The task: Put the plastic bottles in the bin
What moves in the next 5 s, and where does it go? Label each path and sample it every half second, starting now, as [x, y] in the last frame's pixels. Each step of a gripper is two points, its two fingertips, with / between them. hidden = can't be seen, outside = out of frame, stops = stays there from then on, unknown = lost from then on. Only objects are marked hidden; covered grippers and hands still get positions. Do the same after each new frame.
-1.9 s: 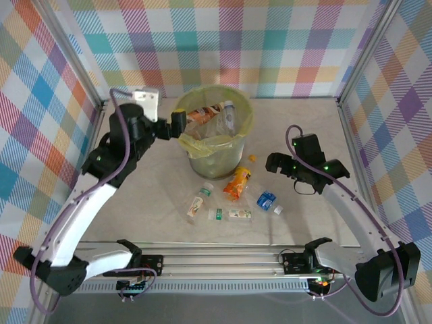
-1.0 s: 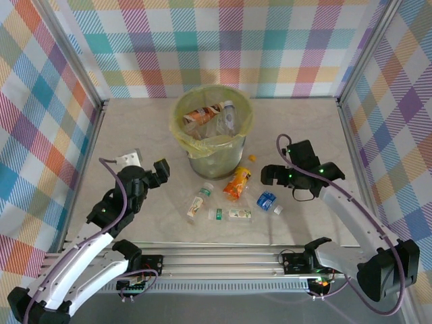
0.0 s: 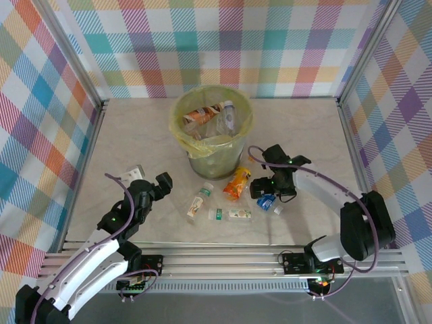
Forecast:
clear bottle with blue label: [263, 198] [265, 198] [269, 196] [274, 193] [261, 159] [242, 115] [218, 103] [208, 120] [213, 128] stops
robot's left gripper: [143, 184]/[164, 175] [144, 184]/[165, 174] [144, 184]/[166, 175] [144, 185]/[166, 175] [145, 186]/[166, 176] [146, 184]/[168, 175] [151, 182]/[172, 173] [151, 181]/[172, 171] [153, 180]/[174, 171] [162, 181]/[184, 177] [177, 188]/[197, 189]
robot's right gripper: [256, 195]/[279, 192] [253, 195]/[275, 192] [260, 191]/[278, 191] [266, 191]/[279, 193] [273, 163]/[287, 165] [241, 105]/[254, 105] [202, 92]/[214, 89] [195, 114]/[205, 110] [190, 121]/[209, 114] [201, 109]/[225, 99] [249, 136]/[278, 132]

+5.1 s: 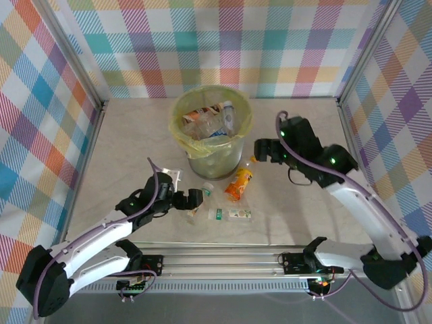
clear bottle with green band and cream label: [198, 203] [198, 203] [188, 198] [173, 192] [161, 164] [179, 109] [202, 86] [203, 85] [197, 95] [199, 102] [202, 102]
robot's left gripper: [181, 192]/[201, 194] [183, 204]/[204, 208] [178, 202]/[196, 205] [169, 201]/[182, 201] [155, 175]/[169, 172] [173, 121]/[187, 118] [201, 87]/[216, 87] [188, 91]/[201, 96] [186, 101]/[202, 111] [183, 99]/[197, 109] [182, 98]/[198, 108]
robot's right gripper: [260, 146]/[289, 145] [268, 167]/[295, 171] [263, 167]/[290, 171] [261, 166]/[288, 170] [258, 166]/[284, 169] [258, 166]/[284, 169] [258, 166]/[284, 170] [259, 166]/[285, 169] [259, 165]/[285, 169] [259, 166]/[285, 169] [248, 176]/[272, 175]

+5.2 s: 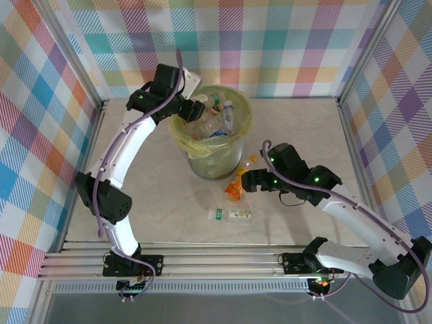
clear bottle with green band and floral label: [231, 215] [231, 215] [231, 215] [231, 215] [231, 215] [229, 219] [223, 208] [223, 159] [229, 107] [229, 108] [231, 112]
robot's left gripper: [181, 97]/[198, 107] [143, 97]/[173, 102] [128, 155]/[154, 147] [113, 164]/[138, 151] [112, 164]/[136, 151] [111, 165]/[136, 151] [111, 166]/[135, 152] [109, 166]/[134, 152] [111, 166]/[136, 152] [114, 165]/[139, 152] [115, 165]/[140, 152]
robot's right gripper: [245, 180]/[268, 176] [228, 205]/[249, 191] [228, 217]/[246, 199] [230, 221]/[246, 202] [230, 223]/[245, 205] [229, 229]/[240, 215] [226, 229]/[234, 219] [212, 190]/[223, 180] [220, 114]/[235, 109] [215, 105]/[230, 103] [222, 112]/[237, 111]

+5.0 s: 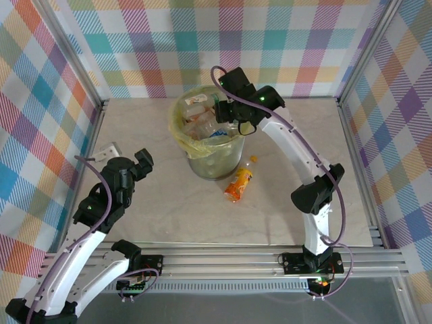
orange-label bottle with orange cap: [241, 180] [241, 180] [241, 180] [241, 180] [241, 180] [241, 180] [242, 180] [251, 182] [265, 181] [276, 170] [273, 139]
robot's left gripper: [116, 165]/[140, 152] [116, 165]/[140, 152] [116, 164]/[141, 151] [118, 164]/[143, 151] [119, 165]/[143, 151] [119, 166]/[143, 152] [119, 166]/[143, 152] [120, 166]/[143, 152] [120, 166]/[143, 152] [120, 166]/[144, 152] [131, 165]/[153, 151]
robot's right gripper: [222, 113]/[237, 112] [219, 114]/[241, 111] [221, 114]/[239, 111] [237, 119]/[266, 117] [256, 167]/[281, 173] [243, 170]/[265, 179] [241, 175]/[260, 183] [250, 181]/[266, 189] [257, 183]/[267, 188] [269, 168]/[278, 172] [264, 134]/[273, 135]

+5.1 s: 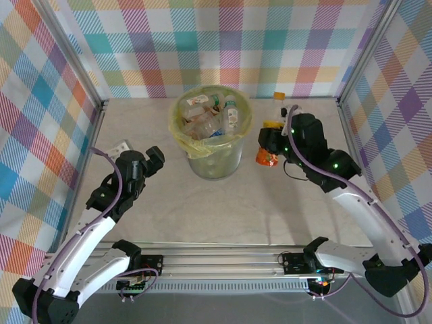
orange-label bottle with orange cap: [272, 132] [225, 102] [196, 100] [184, 105] [188, 110] [195, 112] [203, 114] [211, 115] stops
robot's left gripper: [132, 164]/[154, 151] [138, 163]/[158, 149] [142, 161]/[162, 147] [141, 161]/[161, 147] [142, 146]/[164, 134] [158, 101]/[179, 92] [180, 91]/[195, 86] [181, 94]/[198, 90] [178, 95]/[196, 90] [161, 96]/[186, 89] [143, 101]/[169, 93]
robot's right gripper: [262, 132]/[272, 133] [217, 106]/[227, 102] [181, 103]/[188, 96] [175, 107]/[182, 101] [181, 115]/[189, 109] [187, 117]/[202, 107] [193, 115]/[216, 104] [207, 107]/[234, 100] [214, 108]/[238, 103] [214, 105]/[230, 103] [213, 105]/[234, 102]

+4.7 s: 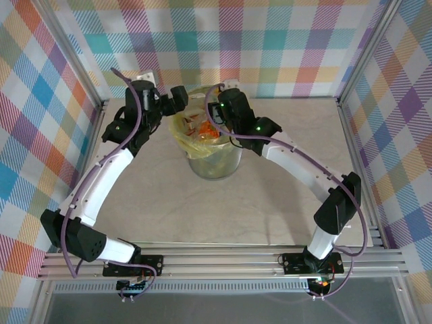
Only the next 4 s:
robot's left gripper: [154, 98]/[179, 90] [132, 104]/[158, 94] [112, 139]/[137, 126] [118, 168]/[142, 158] [124, 161]/[148, 154] [128, 162]/[151, 157] [138, 161]/[160, 159] stops
robot's right gripper: [214, 104]/[231, 102] [215, 105]/[242, 101] [261, 126]/[292, 124] [290, 154]/[319, 158] [290, 156]/[316, 159] [284, 154]/[309, 155] [278, 152]/[303, 150] [283, 156]/[306, 154] [285, 155]/[307, 154]

